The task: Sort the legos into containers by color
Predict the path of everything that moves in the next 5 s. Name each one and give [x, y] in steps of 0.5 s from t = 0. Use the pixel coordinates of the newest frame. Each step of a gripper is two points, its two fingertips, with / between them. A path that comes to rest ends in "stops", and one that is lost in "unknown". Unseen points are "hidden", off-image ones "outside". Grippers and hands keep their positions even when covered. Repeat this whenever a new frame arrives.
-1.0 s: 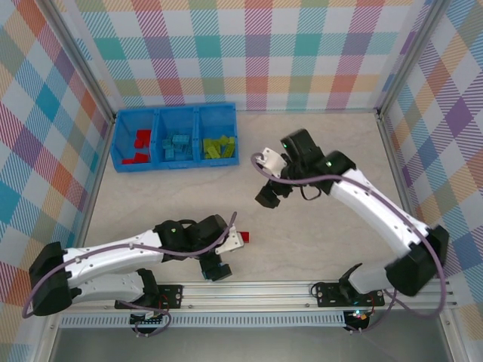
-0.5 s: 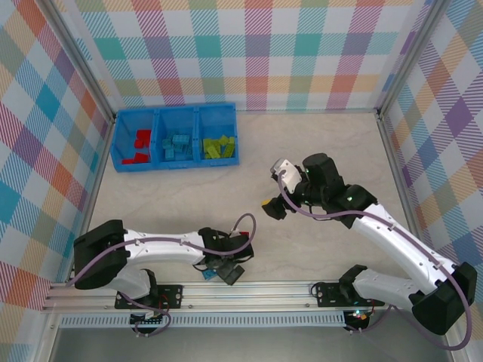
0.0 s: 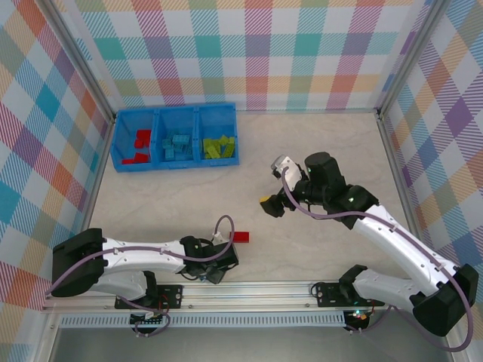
blue lego brick: [207, 273] hidden hidden hidden [180, 149] hidden [180, 152] [180, 152] [180, 152] hidden hidden
robot's left gripper: [207, 264]/[219, 271] [207, 248]/[215, 251] [178, 172]/[186, 171] [167, 128]/[175, 125] [167, 121]/[181, 117] [228, 188]/[238, 210] [238, 230]/[236, 256] [241, 224]/[242, 247] [241, 233]/[241, 239] [232, 190]/[236, 196] [158, 130]/[165, 130]
robot's right gripper: [261, 199]/[278, 177] [263, 211]/[279, 192] [256, 225]/[265, 205] [253, 220]/[263, 199] [254, 213]/[269, 194] [252, 221]/[265, 199] [262, 225]/[277, 200] [264, 229]/[278, 204] [265, 230]/[279, 205] [264, 229]/[277, 204] [261, 226]/[274, 200]

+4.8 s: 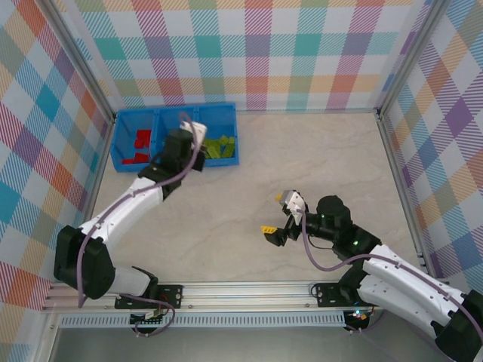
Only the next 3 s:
robot's left gripper: [193, 144]/[200, 147] [133, 135]/[139, 132] [127, 142]/[139, 136] [173, 161]/[191, 160] [154, 187]/[182, 189] [151, 189]/[178, 188] [150, 184]/[175, 180]
robot's right gripper: [261, 226]/[275, 200] [263, 226]/[276, 199] [263, 220]/[279, 195] [309, 181]/[339, 177] [324, 179]/[350, 181] [319, 175]/[344, 175] [318, 174]/[343, 173]

